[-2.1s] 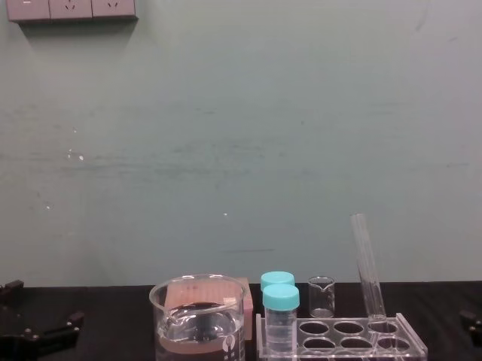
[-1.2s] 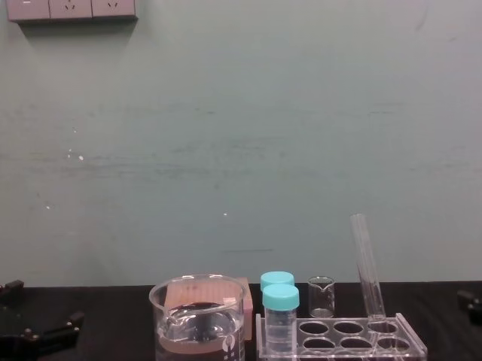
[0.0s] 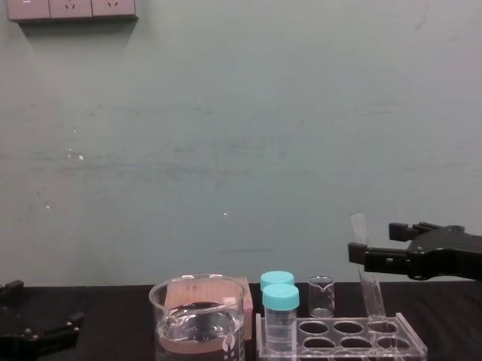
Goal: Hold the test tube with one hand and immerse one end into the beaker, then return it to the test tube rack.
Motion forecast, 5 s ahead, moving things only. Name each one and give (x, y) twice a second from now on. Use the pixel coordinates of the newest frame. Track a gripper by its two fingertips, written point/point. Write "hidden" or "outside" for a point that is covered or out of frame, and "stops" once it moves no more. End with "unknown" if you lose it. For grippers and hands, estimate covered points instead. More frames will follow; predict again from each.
glass test tube: (373, 298) (373, 298) (373, 298) (373, 298) (374, 297) (375, 296) (374, 291) (374, 277) (375, 259) (384, 223) (398, 188)
right gripper: (352, 253)/(393, 231) (334, 262)/(373, 240) (326, 269)/(364, 245) (328, 267)/(364, 245) (335, 262)/(358, 249) (341, 259)/(352, 252) (340, 253)/(352, 246) (340, 236)/(352, 230) (343, 217)/(355, 210) (354, 182)/(367, 176) (369, 147)/(382, 141)

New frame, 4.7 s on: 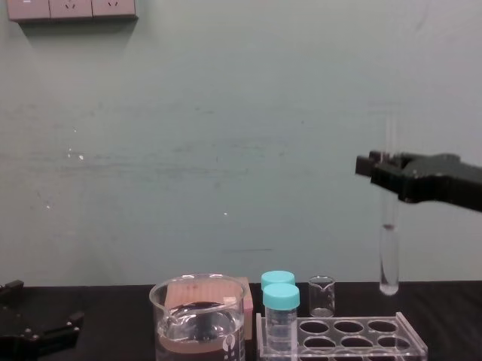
glass test tube: (389, 205) (404, 177) (403, 178) (401, 183) (400, 185) (396, 185) (374, 180) (307, 168) (240, 155) (218, 178) (209, 201)
right gripper: (360, 165)/(373, 159) (375, 135)/(389, 129) (374, 136)/(388, 130) (372, 142)/(386, 136) (370, 144)/(384, 138) (366, 144)/(380, 138) (345, 138)/(359, 133) (278, 123)/(291, 118) (211, 109)/(224, 104) (187, 133)/(199, 128) (178, 157)/(190, 152)

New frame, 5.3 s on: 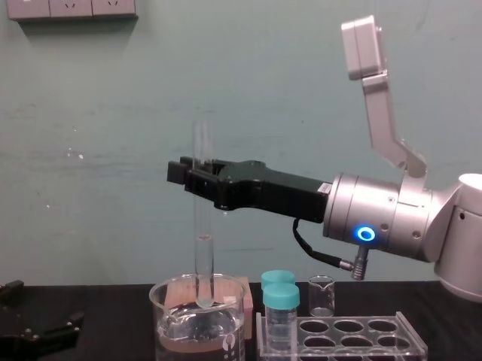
glass test tube: (203, 214) (200, 230) (200, 240) (201, 247) stops
right gripper: (172, 172)/(185, 167) (168, 187)/(179, 181) (168, 197)/(180, 191) (170, 204)/(181, 198) stops

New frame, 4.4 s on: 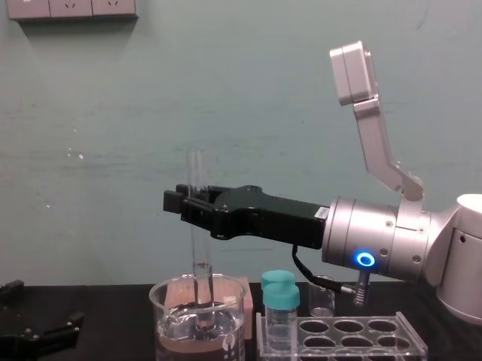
glass test tube: (201, 243) (201, 244) (201, 246) (201, 247) (207, 212) (213, 177) (257, 159) (327, 152) (378, 170) (402, 223) (394, 234)
right gripper: (169, 201)/(180, 194) (169, 202)/(180, 196) (169, 204)/(180, 197) (169, 205)/(181, 199) (176, 169)/(188, 163) (183, 133)/(196, 128) (229, 114)/(242, 109) (299, 107)/(313, 102) (350, 124)/(365, 119) (371, 179)/(386, 173) (363, 190)/(377, 184)

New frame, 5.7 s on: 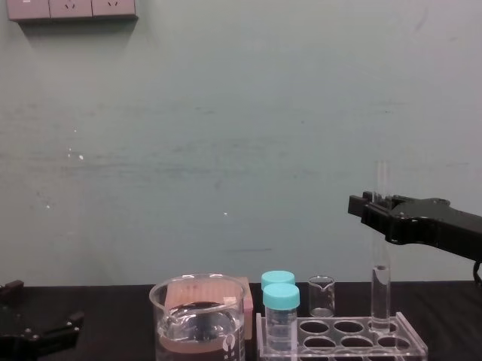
glass test tube: (382, 248) (378, 258) (377, 266) (377, 275) (378, 285) (378, 292) (375, 296) stops
right gripper: (352, 205)/(366, 199) (349, 214)/(362, 208) (348, 223)/(361, 217) (347, 232)/(360, 226) (347, 243)/(360, 237) (346, 252)/(359, 246) (342, 255)/(361, 248) (337, 256)/(367, 245) (337, 243)/(379, 227) (407, 246)/(434, 230) (472, 264)/(480, 247)

